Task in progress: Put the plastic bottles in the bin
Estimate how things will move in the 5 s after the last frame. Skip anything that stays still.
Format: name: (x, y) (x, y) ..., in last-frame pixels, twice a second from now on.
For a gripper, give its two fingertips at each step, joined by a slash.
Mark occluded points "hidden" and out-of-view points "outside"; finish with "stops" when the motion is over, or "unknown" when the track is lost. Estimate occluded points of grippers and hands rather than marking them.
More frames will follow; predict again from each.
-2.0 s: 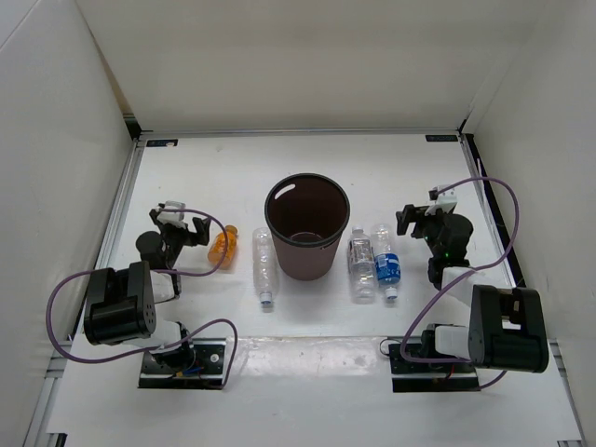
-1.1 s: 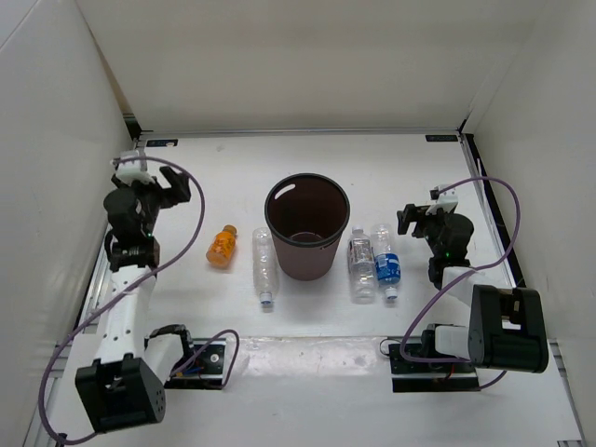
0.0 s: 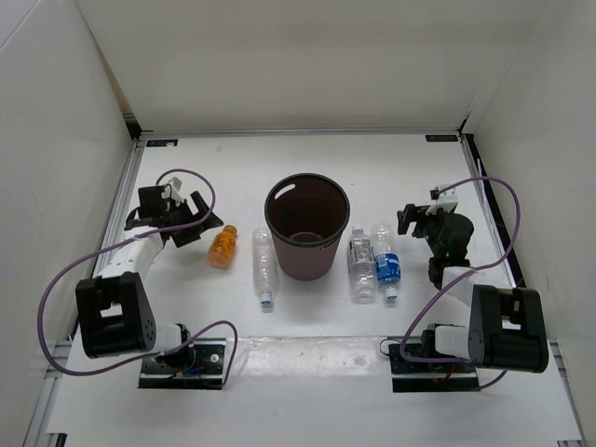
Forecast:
orange bottle: (223, 247) (222, 248) (222, 247) (220, 247) (210, 224) (247, 212) (304, 207) (307, 221) (310, 226) (312, 229) (312, 232)
robot's left gripper: (200, 235)/(222, 223) (201, 242)/(226, 233) (208, 241)/(234, 236) (210, 247)/(234, 243) (199, 235)/(222, 230) (210, 171)/(239, 169) (301, 193)/(326, 202) (300, 218)/(324, 226) (308, 222)/(331, 229) (299, 216)/(329, 225) (255, 159)/(293, 168)

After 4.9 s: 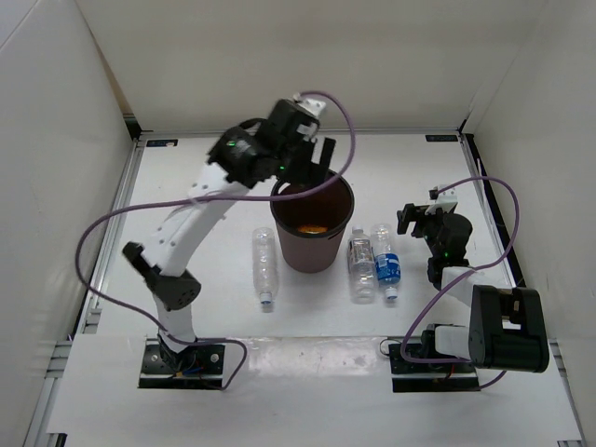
clear unlabelled bottle: (264, 266) (264, 266) (264, 266) (267, 266) (268, 266) (258, 260) (249, 214) (281, 145) (312, 199) (319, 209) (323, 215)
robot's left gripper: (288, 171)/(322, 181) (165, 217)/(203, 210) (218, 258)/(247, 253) (245, 255)/(271, 252) (253, 253)/(278, 249) (254, 253)/(269, 250) (222, 201)/(241, 198) (268, 116)/(291, 118) (309, 167)/(330, 172) (312, 188)/(332, 193) (309, 202)/(335, 208)

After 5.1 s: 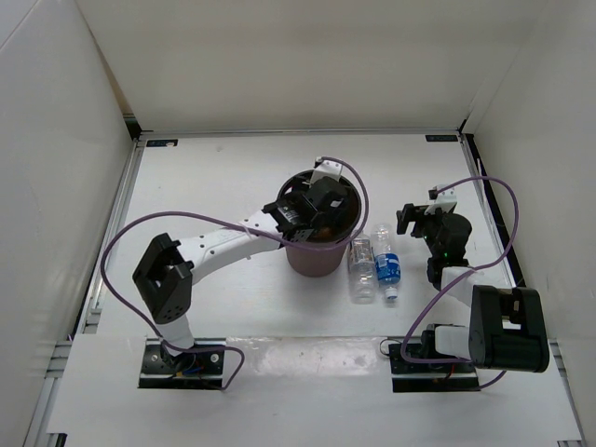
robot's left gripper: (307, 204)/(338, 211) (305, 187)/(339, 195) (242, 162)/(280, 164) (198, 237)/(233, 235) (185, 224)/(223, 226) (185, 232)/(221, 234) (189, 231)/(225, 235) (184, 231)/(221, 234) stops
robot's right gripper: (399, 210)/(427, 208) (399, 210)/(427, 208) (399, 210)/(427, 208) (400, 210)/(428, 208) (400, 210)/(428, 208) (400, 210)/(428, 208) (400, 210)/(428, 208) (400, 198)/(430, 198) (377, 221)/(407, 227) (366, 239)/(393, 248) (363, 235)/(387, 244)

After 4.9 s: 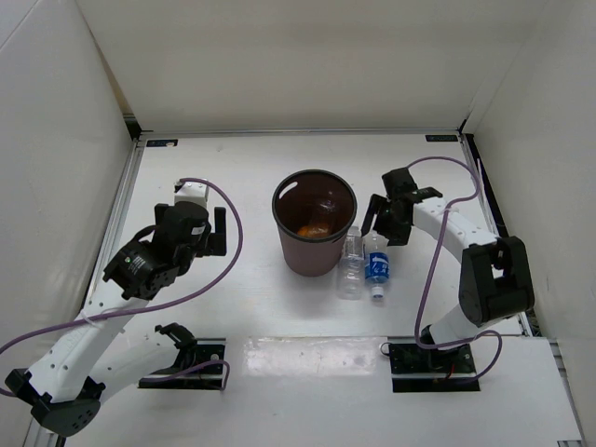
blue-label bottle: (376, 261) (380, 263) (377, 260) (388, 251) (400, 187) (346, 168) (314, 180) (297, 210) hidden hidden (289, 221)
brown bin: (315, 223) (312, 223) (312, 223) (312, 223) (312, 223) (312, 223) (312, 223) (312, 223) (309, 226) (303, 230) (303, 230)
robot's right gripper: (363, 235)/(386, 244) (367, 250)/(391, 255) (371, 250)/(388, 252) (383, 235)/(402, 239) (395, 166)/(418, 171) (338, 145)/(362, 144) (294, 164)/(317, 161) (287, 195)/(308, 192) (286, 208)/(306, 206) (284, 213)/(317, 210) (304, 177)/(344, 175)

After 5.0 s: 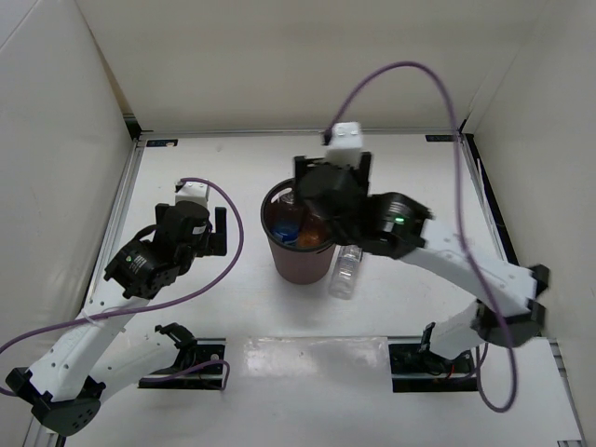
clear bottle with grey label: (348, 262) (348, 262) (348, 262) (349, 262) (356, 263) (385, 224) (367, 194) (315, 210) (298, 224) (302, 225) (304, 224)
robot's right gripper: (304, 177)/(344, 174) (380, 209)/(404, 227) (343, 236)/(369, 249) (339, 244)/(364, 256) (350, 244)/(370, 253) (389, 213)/(411, 225) (350, 168)/(378, 171) (283, 186)/(310, 181) (277, 214)/(307, 209) (304, 199)/(341, 198) (397, 192)/(430, 205)

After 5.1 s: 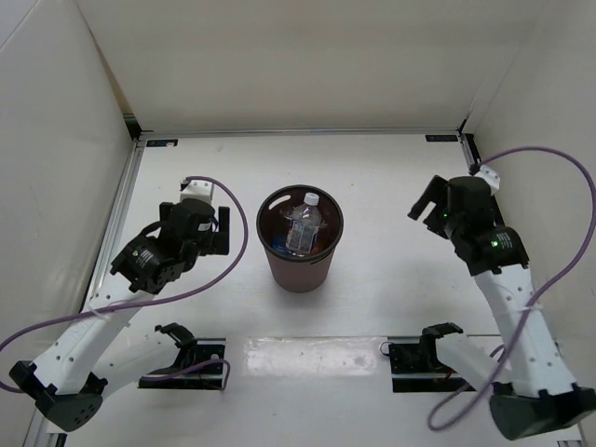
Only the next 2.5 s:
robot's left gripper: (185, 231)/(221, 234) (186, 231)/(223, 235) (187, 231)/(223, 235) (183, 232)/(219, 235) (131, 246)/(169, 232) (123, 249)/(159, 231)
robot's right gripper: (414, 207)/(444, 223) (409, 230)/(438, 244) (420, 239)/(447, 256) (418, 239)/(445, 255) stops

